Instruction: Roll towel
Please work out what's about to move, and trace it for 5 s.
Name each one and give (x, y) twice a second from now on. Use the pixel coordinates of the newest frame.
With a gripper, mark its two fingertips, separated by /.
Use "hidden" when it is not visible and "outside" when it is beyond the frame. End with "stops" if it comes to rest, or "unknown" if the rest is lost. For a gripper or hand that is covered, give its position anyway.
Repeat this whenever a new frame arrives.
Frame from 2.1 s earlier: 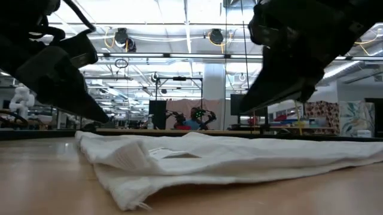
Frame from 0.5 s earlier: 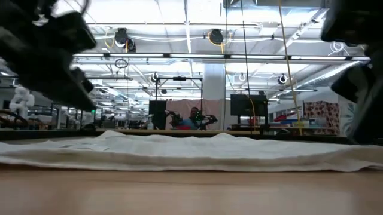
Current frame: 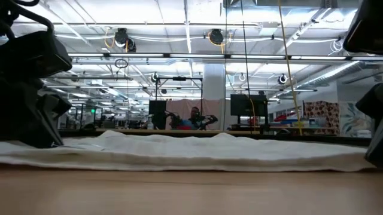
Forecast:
robot's left gripper: (55, 155)/(52, 156) (12, 135)/(7, 135) (25, 92)/(20, 90) (52, 84)/(49, 83) (94, 90)/(94, 89) (120, 107)/(124, 105) (120, 95)/(125, 98) (121, 115)/(119, 113) (120, 101)/(127, 99) (113, 116)/(120, 114) (108, 122)/(119, 120)
robot's right gripper: (376, 165)/(375, 166) (371, 117)/(370, 117) outside (369, 129)/(338, 118) (357, 113)/(332, 112) (263, 115)/(268, 118) (237, 95)/(244, 96) (247, 98)/(249, 94) (243, 92)/(246, 88) (233, 93)/(238, 87) (231, 95)/(236, 88)

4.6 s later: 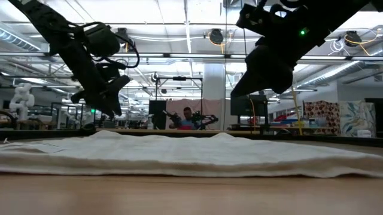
robot's left gripper: (113, 115)/(120, 113) (108, 123)/(122, 122) (111, 129)/(124, 129) (112, 134)/(123, 134) (116, 139)/(121, 140) (125, 140)/(126, 140) (130, 138)/(130, 138) (129, 138)/(130, 138) (129, 138)/(129, 139) (129, 139)/(129, 139) (133, 128)/(134, 128)
robot's right gripper: (233, 94)/(237, 87) (231, 94)/(236, 88) (231, 97)/(236, 92) (226, 93)/(232, 88) (211, 82)/(216, 76) (222, 108)/(230, 109) (227, 125)/(238, 128) (226, 132)/(236, 135) (223, 135)/(233, 137) (224, 140)/(232, 142) (225, 127)/(225, 127)

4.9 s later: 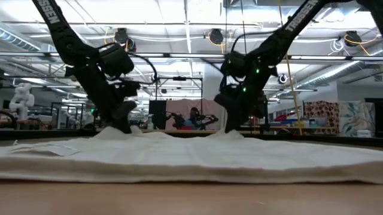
cream plaid towel: (189, 157) (187, 154) (185, 151) (183, 147) (181, 142) (181, 137) (184, 132) (187, 132) (189, 130) (188, 133) (187, 142)
robot's left gripper: (130, 134)/(131, 134) (133, 101)/(133, 101) (112, 108)/(112, 108) (111, 96)/(111, 96) (101, 63)/(100, 63) (61, 30)/(60, 29) (8, 46)/(4, 44) outside outside outside (50, 58)/(47, 57)
robot's right gripper: (225, 132)/(226, 132) (235, 108)/(235, 108) (246, 114)/(246, 114) (250, 112)/(250, 112) (260, 101)/(260, 101) (288, 79)/(288, 79) (323, 56)/(323, 56) outside outside outside (364, 80)/(363, 80)

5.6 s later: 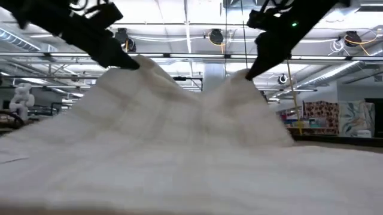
cream plaid towel: (186, 152) (183, 132) (181, 120) (180, 121) (180, 123) (177, 125) (173, 131) (168, 137) (165, 140) (165, 141) (169, 144)
robot's left gripper: (138, 64)/(138, 65) (140, 67)/(140, 67) (130, 82)/(130, 82) (114, 95)/(113, 94) (105, 92)/(104, 92) (91, 88)/(90, 87) (82, 80)/(80, 78) (76, 78)/(68, 71) (83, 81)/(73, 71) (71, 100)/(62, 92) outside
robot's right gripper: (247, 78)/(247, 78) (243, 64)/(243, 64) (245, 55)/(245, 55) (253, 79)/(253, 79) (262, 77)/(262, 77) (275, 75)/(275, 75) (286, 85)/(286, 85) (295, 77)/(292, 80) (296, 70)/(285, 83) (286, 105)/(279, 110) (323, 121)/(313, 126)

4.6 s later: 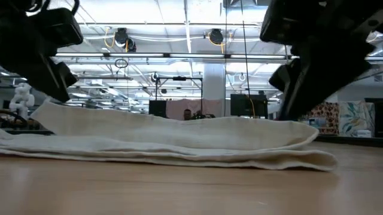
cream plaid towel: (165, 141) (171, 145) (171, 145) (171, 145) (171, 145) (171, 145) (171, 146) (171, 147) (170, 148) stops
robot's left gripper: (65, 99)/(54, 90) outside (24, 90)/outside (20, 127)/outside outside (11, 76)/(6, 76) (73, 118)/(72, 119) (89, 98)/(87, 98) (64, 127)/(62, 128) (87, 127)/(86, 127) (86, 151)/(86, 151)
robot's right gripper: (287, 117)/(281, 120) (332, 108)/(321, 116) (289, 104)/(283, 109) (264, 99)/(260, 104) (247, 127)/(246, 128) (217, 84)/(218, 86) (212, 133)/(212, 133) (209, 123)/(209, 123) (204, 162)/(204, 162) (223, 85)/(223, 85) (217, 156)/(217, 156)

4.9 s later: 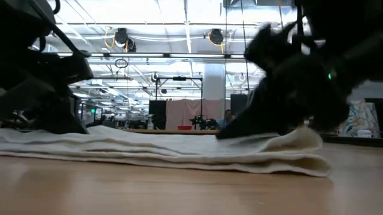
cream plaid towel: (169, 150) (174, 153) (178, 155) (178, 155) (178, 155) (178, 150) (177, 142) (178, 135) (180, 130) stops
robot's left gripper: (84, 151)/(83, 151) (95, 136)/(95, 137) (90, 98)/(86, 96) (114, 83)/(98, 75) (132, 81)/(118, 76) (134, 78)/(120, 72) (148, 48)/(132, 34) (214, 72)/(204, 72) (221, 110)/(220, 126) (227, 125)/(227, 125) (227, 125)/(227, 125)
robot's right gripper: (215, 136)/(215, 136) (217, 155)/(217, 155) (252, 100)/(252, 100) (362, 80)/(310, 86) (343, 165)/(286, 130) (327, 180)/(299, 161) (289, 156)/(287, 154) (274, 95)/(273, 96) (271, 92)/(271, 92) (270, 84)/(269, 85) (342, 97)/(302, 89)

